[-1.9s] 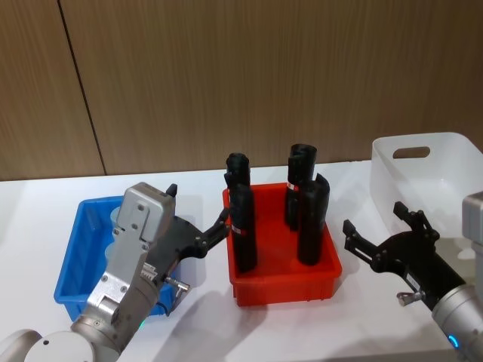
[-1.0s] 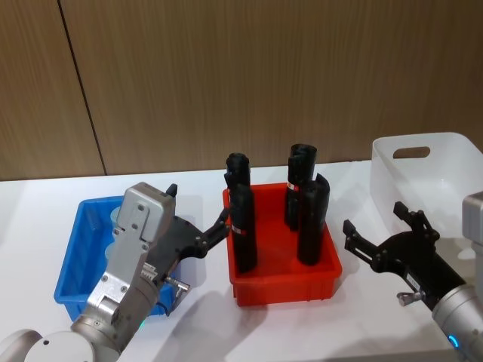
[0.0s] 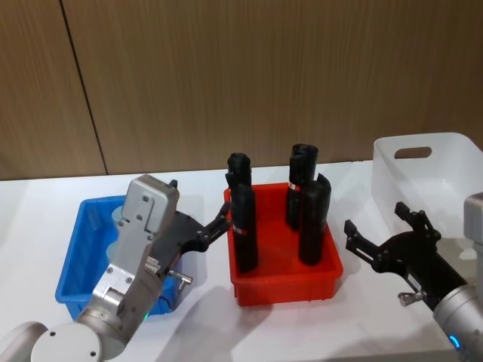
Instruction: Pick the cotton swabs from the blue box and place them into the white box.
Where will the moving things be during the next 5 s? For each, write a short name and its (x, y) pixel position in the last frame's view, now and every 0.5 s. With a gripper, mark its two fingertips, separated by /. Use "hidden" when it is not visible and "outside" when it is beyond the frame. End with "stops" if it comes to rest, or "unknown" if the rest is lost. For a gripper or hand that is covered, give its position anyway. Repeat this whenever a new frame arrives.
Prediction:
cotton swab jar with blue lid: (123, 264) hidden (123, 264) (123, 264) (123, 264) (123, 264) (123, 264) (123, 264) (123, 264) (128, 255) (157, 228)
robot's left gripper: (173, 189)/(222, 210) (148, 189)/(198, 205) (125, 198)/(172, 207) (118, 213)/(162, 218) (111, 229)/(154, 231) (98, 244)/(142, 244) (93, 254)/(137, 254) (93, 259)/(136, 260) (104, 253)/(138, 256) (113, 243)/(141, 246) (127, 202)/(155, 208)

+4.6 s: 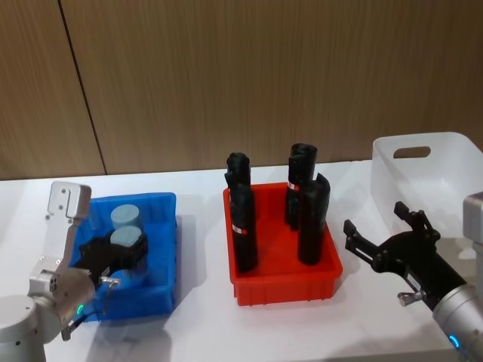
cotton swab jar with blue lid: (129, 253) (164, 222) (199, 191) (233, 171) (266, 167) (275, 167) (278, 167) stops
robot's left gripper: (114, 237)/(142, 241) (132, 192)/(161, 200) (174, 159)/(202, 171) (225, 149)/(250, 163) (254, 144)/(278, 159) (265, 142)/(287, 157) (267, 142)/(290, 157) stops
robot's right gripper: (347, 223)/(395, 205) (347, 223)/(395, 205) (347, 223)/(395, 205) (347, 223)/(395, 205) (347, 223)/(395, 205) (343, 222)/(391, 203) (317, 217)/(360, 193) (296, 206)/(336, 181) (278, 197)/(315, 172) (267, 192)/(302, 167) (263, 185)/(296, 162)

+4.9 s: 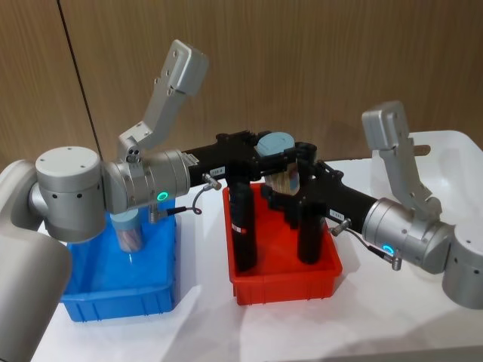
cotton swab jar with blue lid: (279, 165) (282, 167) (286, 169) (291, 169) (309, 167) (365, 157) (420, 155) (446, 168) (459, 184) (467, 212) (472, 229)
robot's right gripper: (262, 187)/(297, 162) (266, 176)/(290, 159) (268, 170)/(292, 153) (270, 167)/(294, 151) (294, 164)/(319, 150) (349, 152)/(375, 142) (402, 149)/(431, 141) (431, 161)/(460, 156) (440, 172)/(468, 168) (435, 179)/(476, 175) (436, 179)/(478, 174)

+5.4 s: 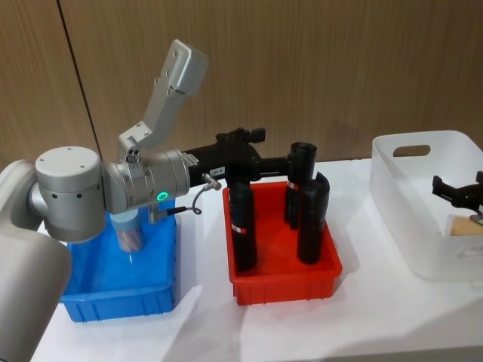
robot's left gripper: (262, 138)/(296, 161) (258, 141)/(292, 164) (235, 157)/(272, 181) (212, 171)/(253, 196) (191, 183)/(236, 207) (174, 192)/(224, 215) stops
robot's right gripper: (436, 178)/(478, 174) (433, 180)/(476, 174) (411, 190)/(455, 181) (389, 201)/(433, 189) (365, 213)/(411, 198) (348, 222)/(396, 205) (347, 223)/(396, 205) (347, 222)/(396, 205) (344, 221)/(389, 203) (331, 215)/(371, 196) (316, 204)/(351, 186)

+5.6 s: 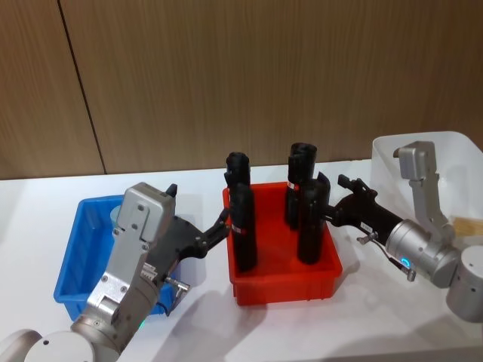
black garbage bag roll: (312, 220) (312, 217) (315, 217) (310, 210) (321, 188) (341, 157) (392, 148) (437, 153) (437, 186) (434, 208) (429, 213)
robot's right gripper: (306, 194)/(340, 177) (306, 193)/(337, 176) (298, 194)/(322, 180) (296, 189)/(311, 180) (298, 161)/(314, 152) (328, 129)/(347, 119) (380, 119)/(402, 109) (422, 123)/(446, 115) (433, 128)/(464, 118) (429, 130)/(478, 113) (430, 128)/(479, 111)

